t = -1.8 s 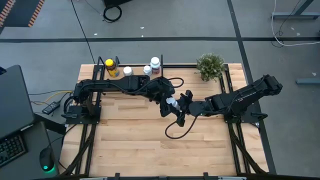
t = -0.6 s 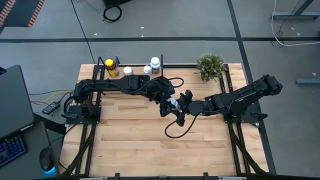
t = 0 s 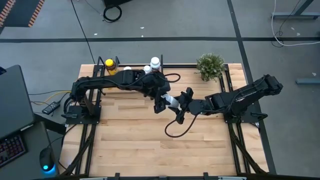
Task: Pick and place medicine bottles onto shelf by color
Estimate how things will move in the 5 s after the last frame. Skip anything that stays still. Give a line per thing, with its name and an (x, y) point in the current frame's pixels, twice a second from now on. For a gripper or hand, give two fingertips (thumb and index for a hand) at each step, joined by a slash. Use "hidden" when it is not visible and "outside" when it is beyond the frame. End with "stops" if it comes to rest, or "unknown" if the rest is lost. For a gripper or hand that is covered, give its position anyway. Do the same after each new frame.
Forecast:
white medicine bottle: (171, 101) (163, 90) (154, 80) hidden hidden hidden hidden hidden hidden (153, 78) (153, 78)
robot's left gripper: (167, 94)/(168, 101) (161, 89)/(162, 96) (150, 74)/(152, 82) (149, 70)/(150, 77) (153, 72)/(154, 79) (156, 75)/(155, 82) (154, 77)/(154, 84) (156, 76)/(156, 83) (153, 73)/(154, 82) (154, 73)/(155, 85) (155, 67)/(157, 79)
robot's right gripper: (169, 109)/(173, 101) (170, 106)/(174, 98) (169, 107)/(173, 99) (169, 112)/(172, 103) (171, 113)/(174, 105) (173, 113)/(177, 106) stops

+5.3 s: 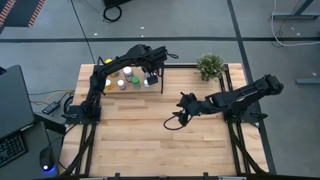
black computer mouse: (47, 159) (47, 159) (47, 159) (47, 159) (47, 159) (47, 159) (47, 159) (47, 159) (47, 159) (49, 157) (61, 148)
robot's left gripper: (150, 67)/(153, 79) (158, 82)/(160, 92) (160, 87)/(160, 89) (161, 91)/(161, 91) (149, 92)/(149, 92) (142, 95)/(142, 95) (134, 95)/(134, 95) (134, 101)/(134, 101) (128, 101)/(128, 101) (124, 102)/(124, 102) (121, 103)/(121, 103)
robot's right gripper: (173, 113)/(177, 105) (182, 105)/(186, 98) (190, 105)/(191, 100) (197, 99)/(197, 99) (199, 96)/(199, 96) (199, 94)/(199, 94) (198, 93)/(198, 93) (198, 95)/(198, 95) stops

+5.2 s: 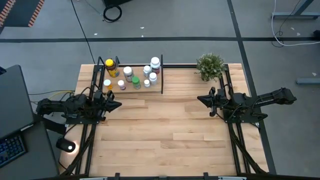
robot's right gripper: (197, 97)/(197, 97) (196, 99)/(196, 99) (196, 100)/(196, 100) (195, 104)/(195, 104) (197, 103)/(197, 103) (199, 104)/(199, 104) stops

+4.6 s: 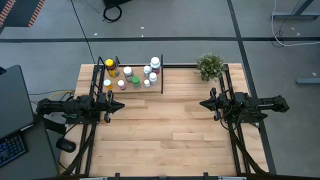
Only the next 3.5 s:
black computer mouse: (66, 145) (66, 145) (66, 145) (66, 145) (64, 145) (57, 150) (45, 159) (45, 160)
human hand: outside outside outside outside (55, 146)/(61, 136) (47, 148)/(55, 141) (37, 154)/(46, 150) (37, 154)/(46, 151)

